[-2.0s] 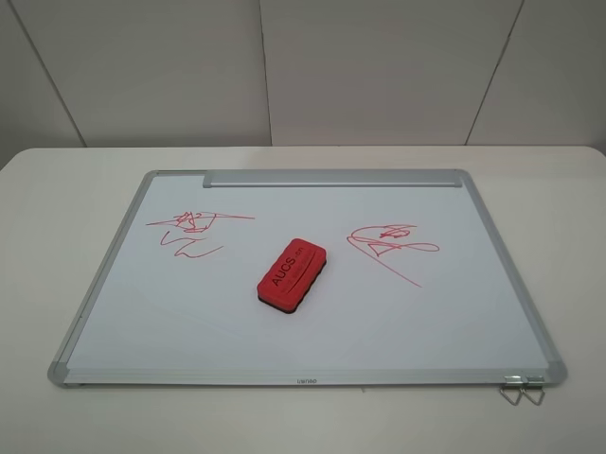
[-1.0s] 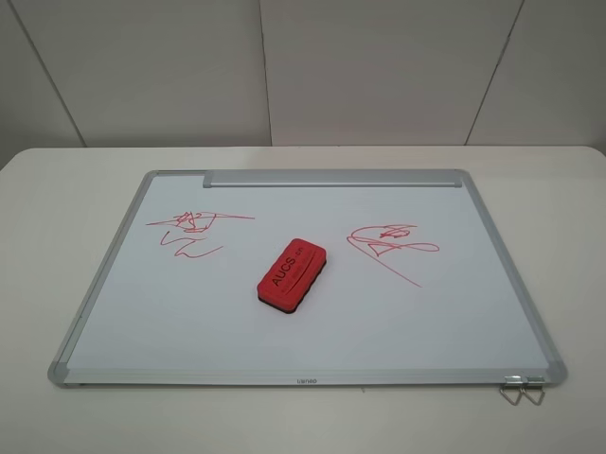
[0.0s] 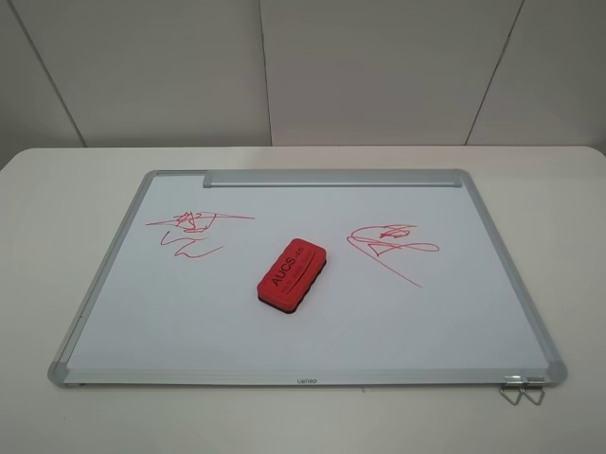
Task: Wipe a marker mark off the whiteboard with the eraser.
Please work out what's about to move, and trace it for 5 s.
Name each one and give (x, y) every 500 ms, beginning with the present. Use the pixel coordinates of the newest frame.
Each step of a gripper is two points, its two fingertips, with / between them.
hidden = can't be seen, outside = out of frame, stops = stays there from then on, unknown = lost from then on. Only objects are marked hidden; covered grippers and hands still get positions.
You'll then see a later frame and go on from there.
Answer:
black robot gripper: outside outside (182, 204)/(229, 234) (248, 219)/(298, 249) (256, 237)/(310, 265) (258, 247)/(316, 270) (261, 256)/(319, 278) (265, 261)/(321, 284) (269, 262)/(324, 285) (267, 268)/(321, 290) (269, 269)/(319, 289)

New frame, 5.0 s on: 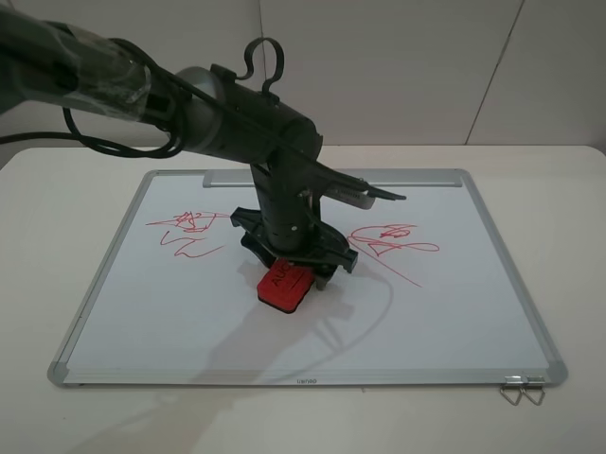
red whiteboard eraser: (292, 275) (292, 276) (279, 252) (195, 227) (143, 218) (138, 211) (153, 218) (168, 226) (180, 231) (189, 235) (198, 239)
black robot gripper: (269, 269)/(320, 289) (273, 270)/(313, 287) (259, 246)/(301, 262) (175, 222)/(217, 234) (123, 214)/(166, 223) (118, 207)/(159, 215) (134, 215)/(174, 223) (149, 223)/(188, 232) (161, 229)/(199, 238) (170, 232)/(207, 243) (179, 235)/(216, 248)

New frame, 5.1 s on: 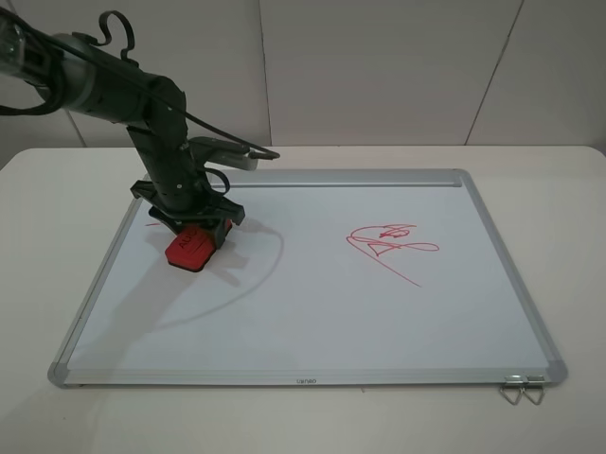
red whiteboard eraser: (200, 240) (180, 250) (231, 244) (228, 235) (198, 228) (142, 232) (168, 233) (204, 231) (165, 215) (156, 205) (178, 207)
black robot gripper: (181, 236)/(218, 249) (161, 244)/(199, 258) (214, 237)/(249, 253) (210, 230)/(246, 245) (180, 225)/(218, 238) (122, 231)/(163, 242) (149, 230)/(188, 241) (185, 226)/(222, 240) (145, 211)/(183, 223) (138, 201)/(174, 212) (159, 203)/(196, 216)

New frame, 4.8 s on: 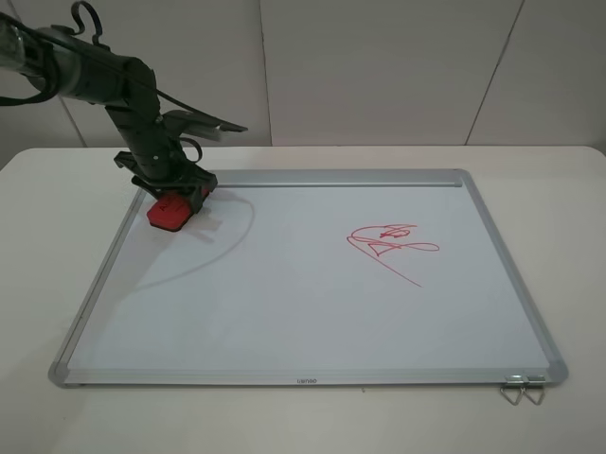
red whiteboard eraser: (179, 203) (177, 213) (176, 222) (144, 242) (143, 213) (134, 252) (126, 288) (127, 303) stops
black robot gripper: (160, 200)/(197, 212) (158, 209)/(196, 222) (156, 219)/(194, 231) (124, 239)/(166, 252) (121, 211)/(168, 221) (111, 249)/(163, 257) (102, 286)/(156, 292) (104, 301)/(156, 306) (104, 302)/(156, 305) (100, 296)/(157, 297) (84, 244)/(127, 242)

